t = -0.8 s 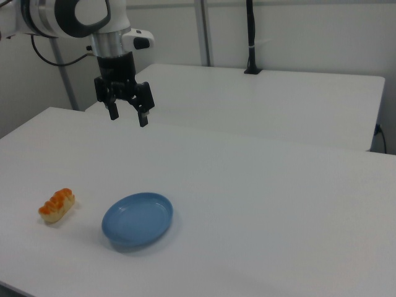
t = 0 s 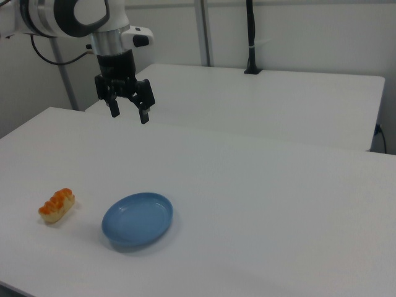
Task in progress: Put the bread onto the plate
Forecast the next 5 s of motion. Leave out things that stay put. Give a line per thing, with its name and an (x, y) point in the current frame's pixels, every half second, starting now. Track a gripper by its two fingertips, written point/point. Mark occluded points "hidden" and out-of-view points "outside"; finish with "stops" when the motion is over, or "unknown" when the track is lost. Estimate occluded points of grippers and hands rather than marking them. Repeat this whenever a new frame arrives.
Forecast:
orange-topped bread roll: (57, 205) (57, 205) (57, 205) (57, 205) (58, 203) (64, 194) (69, 184) (118, 195) (136, 203) (137, 207) (138, 212)
gripper: (145, 122)/(118, 117) (143, 123)/(116, 118) (117, 127)/(91, 123) (68, 158)/(44, 155) (62, 194)/(38, 192) (65, 210)/(51, 209) (72, 192)/(65, 192) (134, 195)/(125, 194) (148, 216)/(130, 215) (150, 174)/(125, 173) (148, 124)/(122, 121)

